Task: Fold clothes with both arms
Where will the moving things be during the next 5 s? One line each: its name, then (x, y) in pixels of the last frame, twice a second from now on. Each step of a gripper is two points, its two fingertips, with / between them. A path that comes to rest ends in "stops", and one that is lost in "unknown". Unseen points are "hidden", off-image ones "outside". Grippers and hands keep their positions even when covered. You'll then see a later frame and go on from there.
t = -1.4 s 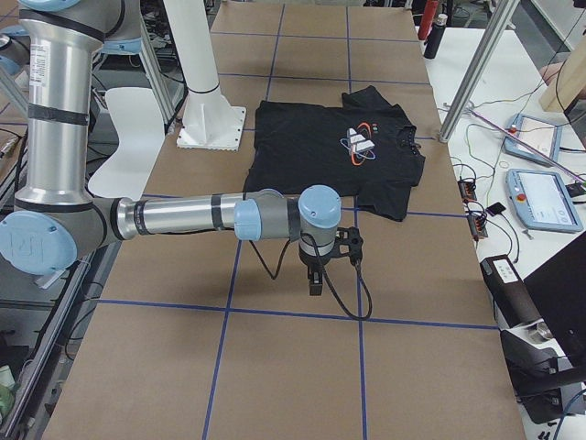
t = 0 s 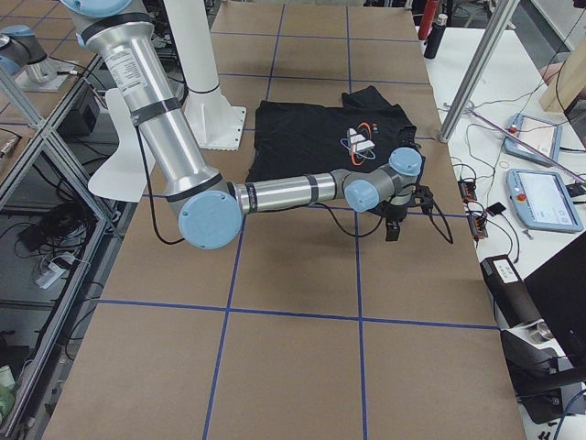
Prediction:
robot's right gripper: (385, 217)/(388, 240) (393, 213)/(399, 233) (399, 212)/(406, 228) (401, 212)/(406, 224) (401, 214)/(404, 222) (403, 215)/(403, 215) (384, 199)/(384, 199) (371, 170)/(371, 170) (367, 152)/(367, 152) (370, 150)/(370, 150) (370, 145)/(371, 156)

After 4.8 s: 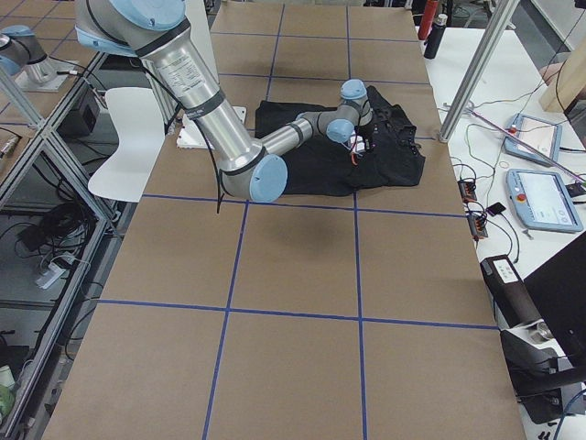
robot's left gripper: outside outside/(344, 4) (359, 29)/(355, 34) (363, 54)/(358, 58) (366, 68)/(363, 73) (369, 77)/(367, 82) (371, 82)/(369, 86) (370, 85)/(369, 88) (370, 87)/(369, 90) (371, 88)/(371, 88) (368, 85)/(368, 85)
robot's right gripper: (371, 149)/(371, 153) (365, 143)/(367, 160) (347, 147)/(349, 166) (338, 152)/(339, 172) (335, 155)/(336, 175) stops

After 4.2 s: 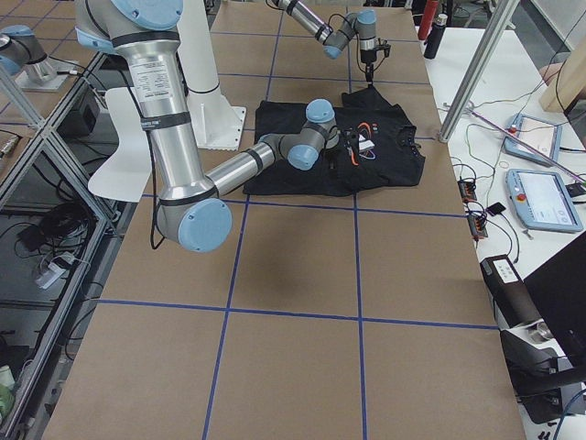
robot's left gripper: (370, 87)/(369, 90) (371, 85)/(371, 85) (362, 91)/(362, 91) (355, 108)/(355, 108) (359, 116)/(359, 116) (362, 117)/(362, 117) (358, 110)/(362, 112) (345, 89)/(349, 89) (341, 84)/(345, 83) stops
robot's right gripper: (335, 158)/(336, 178) (335, 159)/(336, 179) (335, 157)/(336, 177) (335, 158)/(336, 178) (335, 159)/(336, 179) (335, 159)/(336, 179) (332, 157)/(331, 177) (315, 162)/(307, 182) (283, 174)/(270, 191) (262, 179)/(250, 195) (254, 182)/(243, 197)

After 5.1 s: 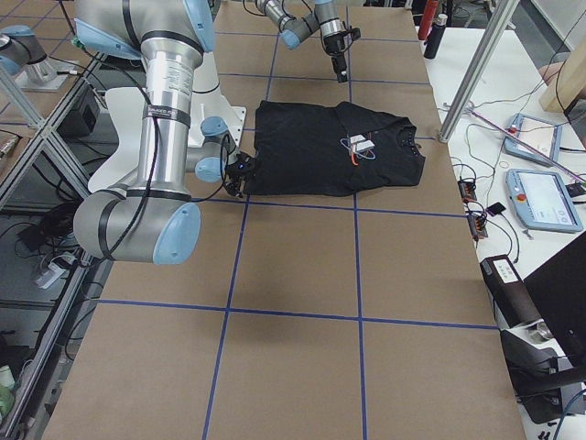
robot's left gripper: (342, 83)/(345, 83) (342, 84)/(345, 83) (342, 84)/(345, 84) (339, 81)/(343, 80) (311, 77)/(316, 78) (271, 84)/(277, 88) (257, 96)/(263, 100) (258, 101)/(264, 106) (260, 105)/(263, 108) (263, 104)/(263, 104) (263, 94)/(263, 94)
robot's right gripper: (254, 182)/(242, 197) (251, 183)/(240, 197) (248, 186)/(241, 195) (246, 187)/(245, 187) (247, 181)/(247, 181) (248, 183)/(248, 183) stops

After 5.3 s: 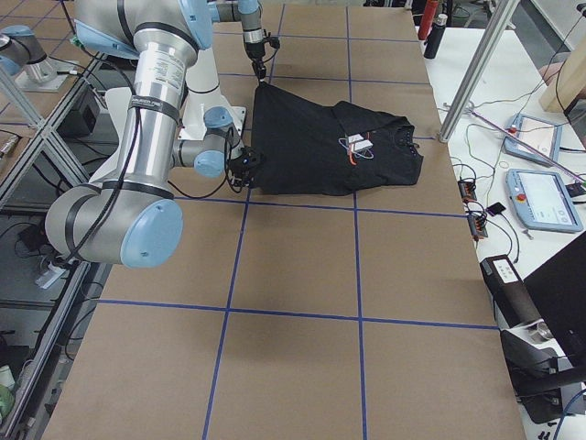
black printed T-shirt: (329, 147) (338, 147) (347, 147) (354, 147) (360, 147) (365, 147) stops
robot's left gripper: (263, 89)/(263, 89) (271, 84)/(271, 84) (302, 79)/(302, 79) (327, 77)/(327, 77) (344, 83)/(345, 83) (360, 89)/(360, 89) (368, 93)/(368, 93) (371, 97)/(371, 97) (373, 96)/(375, 96) (372, 92)/(379, 93) (371, 92)/(378, 93)
robot's right gripper: (251, 187)/(251, 187) (260, 183)/(260, 183) (289, 172)/(289, 173) (330, 163)/(330, 163) (358, 169)/(358, 169) (380, 173)/(380, 173) (392, 181)/(392, 181) (396, 182)/(395, 183) (397, 176)/(394, 180) (365, 171)/(359, 181) (343, 180)/(333, 194)

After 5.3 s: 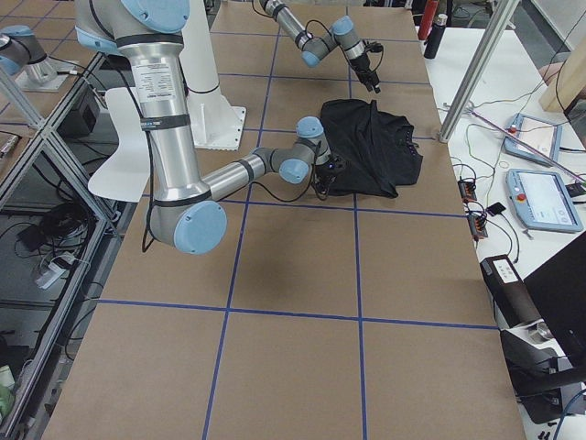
black printed T-shirt: (368, 149) (368, 149) (367, 150) (340, 155) (313, 160) (298, 162) stops
robot's left gripper: (371, 91)/(378, 93) (371, 91)/(378, 93) (371, 91)/(378, 93) (370, 89)/(377, 90) (360, 85)/(367, 84) (346, 82)/(353, 81) (325, 93)/(334, 96) (316, 103)/(325, 107) (312, 110)/(320, 113) (313, 113)/(319, 116) (316, 115)/(316, 115)
robot's right gripper: (337, 181)/(327, 194) (338, 185)/(330, 195) (333, 189)/(333, 190) (303, 176)/(303, 177) (252, 157)/(252, 157) (234, 147)/(231, 151) (258, 132)/(245, 146) (272, 135)/(257, 150) (293, 137)/(277, 152) stops

